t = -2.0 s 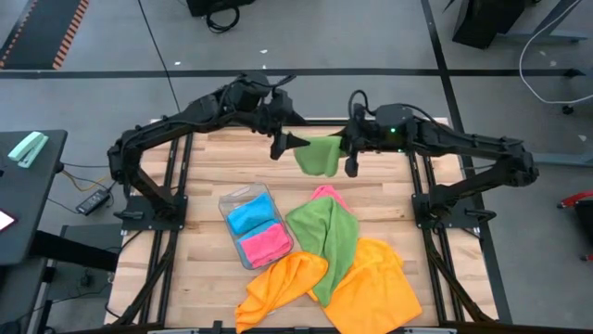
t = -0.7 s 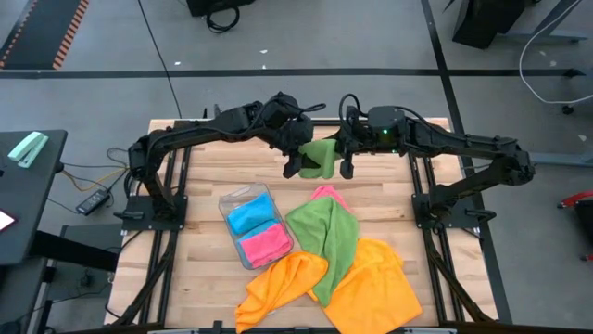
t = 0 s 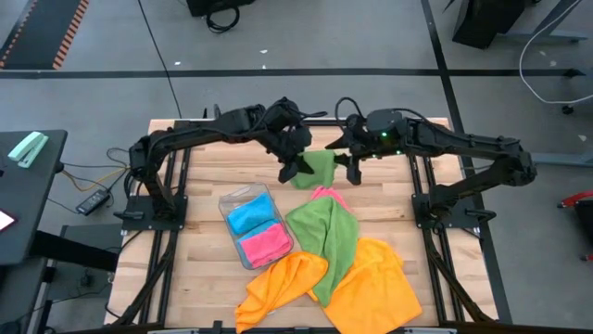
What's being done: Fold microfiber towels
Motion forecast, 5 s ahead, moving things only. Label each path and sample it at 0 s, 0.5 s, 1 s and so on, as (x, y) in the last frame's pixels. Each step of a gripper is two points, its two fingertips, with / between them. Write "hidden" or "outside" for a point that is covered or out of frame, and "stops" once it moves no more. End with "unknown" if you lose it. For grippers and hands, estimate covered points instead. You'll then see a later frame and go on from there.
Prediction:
folded green towel: (312, 170) (293, 187) (282, 209) (267, 226) (262, 235) (263, 238) stops
robot's left gripper: (314, 171)/(314, 173) (296, 186)/(296, 187) (285, 215)/(285, 216) (262, 234)/(262, 235) (262, 242)/(262, 243) (265, 246)/(266, 247) (265, 249)/(266, 251) (265, 244)/(269, 254) (260, 234)/(264, 247) (260, 244)/(265, 256) (256, 237)/(261, 249)
robot's right gripper: (324, 159)/(325, 149) (336, 155)/(340, 144) (348, 174)/(350, 164) (348, 178)/(350, 169) (345, 177)/(346, 168) (343, 176)/(344, 167) (343, 176)/(344, 166) (343, 176)/(344, 166) (332, 191)/(332, 181) stops

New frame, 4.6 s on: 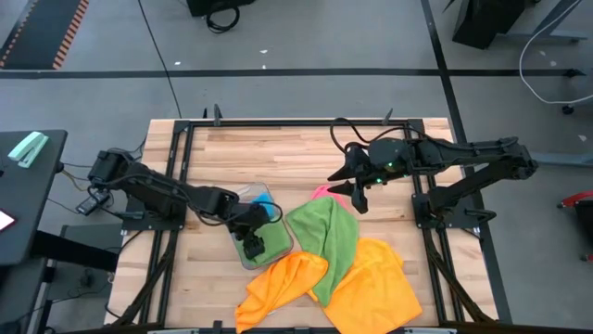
robot's left gripper: (258, 242)/(263, 254) (256, 233)/(261, 245) (256, 240)/(260, 252) (259, 225)/(264, 237) (271, 233)/(275, 243) (269, 225)/(273, 235) (267, 219)/(272, 230) (282, 202)/(284, 214) (296, 192)/(298, 200) (294, 232)/(295, 238) (290, 244)/(290, 251)
robot's right gripper: (327, 190)/(328, 180) (327, 190)/(328, 180) (327, 190)/(327, 180) (327, 190)/(327, 180) (327, 189)/(327, 179) (327, 190)/(327, 179) (327, 188)/(327, 178) (331, 183)/(332, 173) (338, 204)/(338, 194) (327, 236)/(325, 225) (325, 252)/(326, 242)

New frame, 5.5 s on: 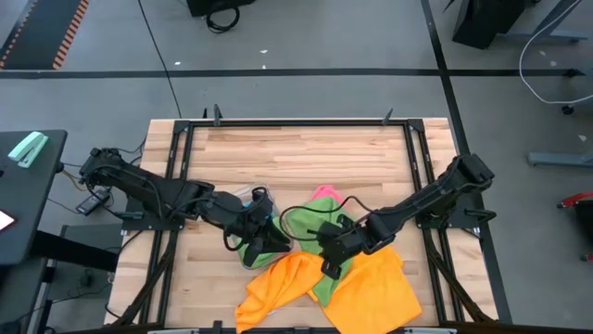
orange microfiber towel: (279, 286) (279, 286) (286, 276) (303, 252) (320, 227) (329, 213) stops
robot's right gripper: (320, 255)/(324, 246) (308, 261)/(311, 251) (310, 262)/(310, 261) (319, 252)/(319, 252) (343, 209)/(343, 209) (353, 183)/(353, 182) (349, 188)/(349, 188) (349, 179)/(349, 179) stops

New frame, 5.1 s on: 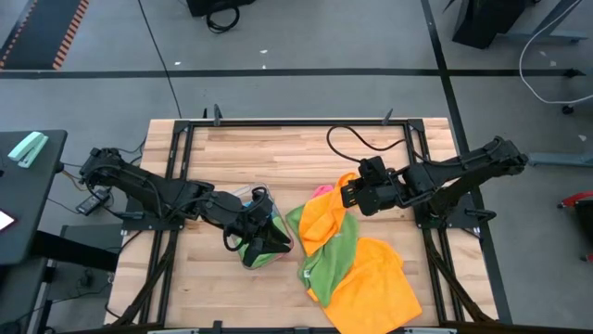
orange microfiber towel: (325, 212) (325, 212) (325, 212) (327, 214) (330, 218) (341, 216) (355, 212) (346, 220) (344, 214) (344, 209) (340, 217)
robot's left gripper: (291, 243)/(290, 251) (291, 243)/(290, 251) (291, 243)/(290, 251) (292, 242)/(292, 250) (301, 231)/(301, 238) (309, 224)/(311, 234) (315, 202)/(319, 217) (316, 206)/(320, 220) (316, 197)/(322, 210) (319, 205)/(325, 217) (317, 198)/(323, 209)
robot's right gripper: (350, 182)/(350, 182) (350, 182)/(350, 182) (351, 182)/(351, 182) (349, 193)/(350, 192) (351, 212)/(352, 212) (353, 182)/(353, 181) (363, 200)/(363, 200) (359, 200)/(359, 200) (355, 202)/(355, 201) stops

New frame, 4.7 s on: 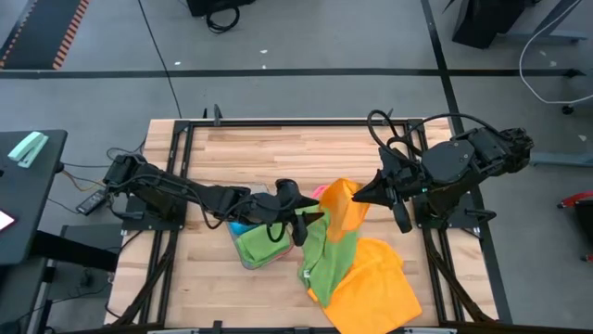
orange microfiber towel: (344, 207) (338, 224) (336, 209) (338, 220) (350, 214) (356, 242) (346, 253) (338, 249) stops
robot's left gripper: (320, 204)/(325, 216) (316, 197)/(323, 209) (313, 205)/(317, 214) (315, 214)/(315, 215) (308, 216)/(308, 216) (304, 249)/(304, 250) (301, 234)/(302, 236) (299, 224)/(300, 225) (300, 222)/(301, 223) (301, 227)/(302, 227) (320, 215)/(320, 216)
robot's right gripper: (352, 199)/(352, 199) (350, 198)/(350, 198) (349, 196)/(349, 196) (356, 208)/(356, 207) (383, 201)/(383, 201) (403, 238)/(403, 238) (384, 227)/(384, 227) (356, 210)/(356, 210) (355, 190)/(358, 182) (334, 232)/(336, 220) (333, 228)/(339, 217)

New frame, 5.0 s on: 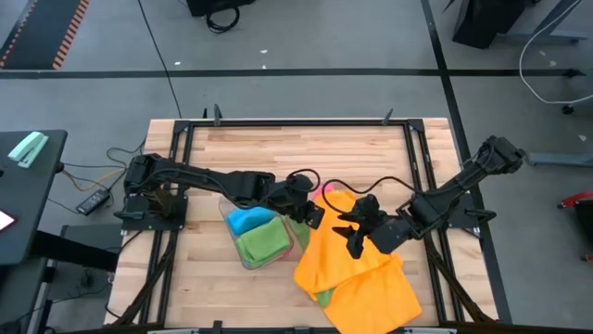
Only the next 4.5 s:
robot's right gripper: (333, 228)/(339, 217) (334, 262)/(338, 248) (314, 297)/(316, 282) (300, 293)/(303, 279) (296, 285)/(299, 272) (297, 278)/(298, 274) (299, 276)/(299, 276) (297, 283)/(299, 275) (296, 279)/(299, 269) (299, 279)/(299, 278)

